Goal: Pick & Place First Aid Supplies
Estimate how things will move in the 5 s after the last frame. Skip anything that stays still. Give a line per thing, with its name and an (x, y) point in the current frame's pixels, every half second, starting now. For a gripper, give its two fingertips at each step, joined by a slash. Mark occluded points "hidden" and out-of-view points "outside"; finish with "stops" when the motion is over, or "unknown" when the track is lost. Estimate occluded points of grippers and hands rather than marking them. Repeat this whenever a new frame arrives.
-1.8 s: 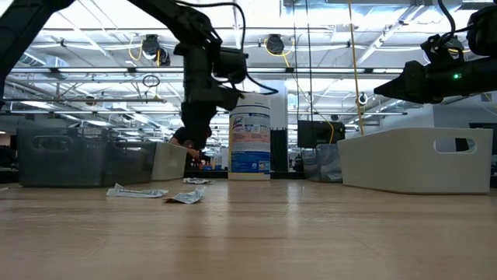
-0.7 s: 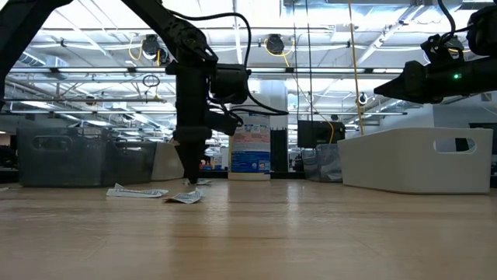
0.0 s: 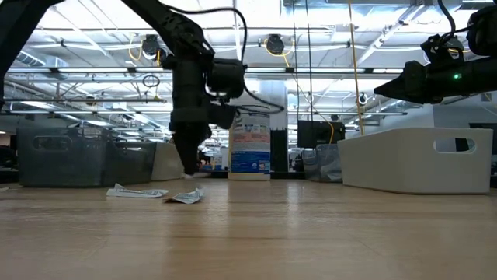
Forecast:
small white packet: (196, 175) (185, 138) (172, 121) (158, 129) hidden hidden hidden hidden hidden hidden hidden
robot's left gripper: (189, 175)/(189, 175) (182, 141)/(182, 141) (168, 123)/(168, 123) (152, 128)/(152, 128) (149, 144)/(149, 144) (148, 153)/(149, 154) (147, 152)/(153, 155) (147, 133)/(151, 133) (160, 127)/(160, 125) (164, 116)/(156, 112) (145, 99)/(126, 92)

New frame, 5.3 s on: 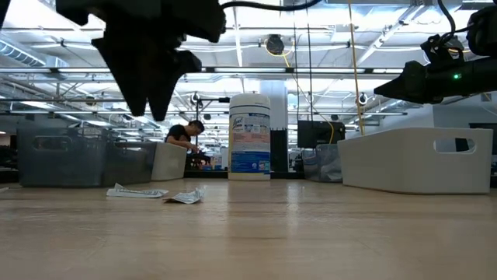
white and orange packet: (137, 192) (138, 189) (135, 185) (143, 160) (164, 117) (154, 108) (135, 121) (121, 151) hidden hidden hidden
robot's left gripper: (152, 121)/(131, 117) (150, 170)/(128, 173) (146, 193)/(126, 198) (145, 174)/(144, 174) (185, 116)/(185, 116) (159, 113)/(160, 113) (135, 122)/(135, 122) (117, 158)/(117, 158) (112, 157)/(117, 159) (108, 157)/(121, 161) (121, 133)/(136, 132)

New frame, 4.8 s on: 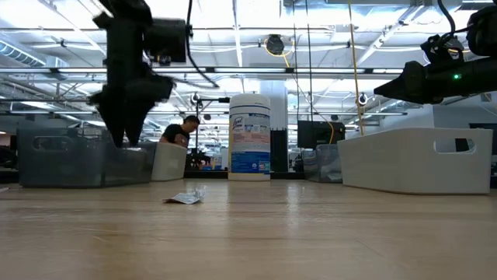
crumpled white packet: (185, 197) (185, 197) (185, 197) (185, 197) (185, 197) (184, 193) (180, 152) (141, 135) (124, 139) (113, 149) (112, 166)
robot's left gripper: (116, 145)/(130, 146) (131, 124)/(150, 123) (151, 124)/(182, 122) (172, 160)/(216, 158) (167, 198)/(210, 201) (181, 201)/(185, 201) (176, 157)/(177, 157) (132, 138)/(132, 138) (121, 133)/(121, 133) (101, 160)/(101, 160) (94, 166)/(101, 167)

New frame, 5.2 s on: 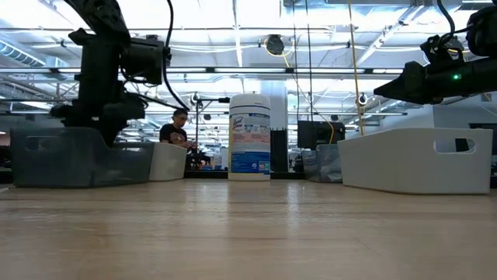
flat white packet: (2, 189) (2, 189) (2, 189) (2, 189) (2, 189) (2, 189) (8, 180) (41, 137) (75, 94) hidden hidden
robot's left gripper: (83, 161)/(97, 163) (68, 132)/(83, 129) (53, 103)/(66, 98) outside/(7, 106) outside outside outside (27, 130)/(27, 130) (67, 98)/(67, 98) (103, 117)/(103, 117) (97, 157)/(97, 157)

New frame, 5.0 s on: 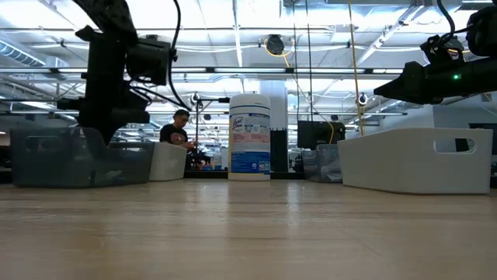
robot's left gripper: (97, 157)/(97, 157) (91, 157)/(102, 160) (103, 130)/(120, 132) (101, 106)/(122, 103) (76, 75)/(113, 64) outside outside outside outside outside (25, 125)/(25, 124)

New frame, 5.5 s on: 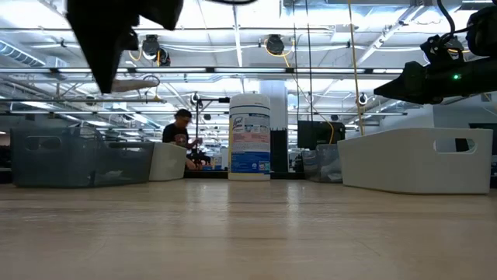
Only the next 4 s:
long wrapped bandage: (127, 86) (126, 102) (109, 123) hidden hidden hidden hidden hidden hidden
robot's left gripper: (103, 93)/(103, 93) (108, 107)/(108, 107) (95, 134)/(95, 134) (90, 168)/(90, 168) (87, 169)/(97, 171) (90, 154)/(107, 154) (82, 123)/(100, 122) outside/(26, 111) outside

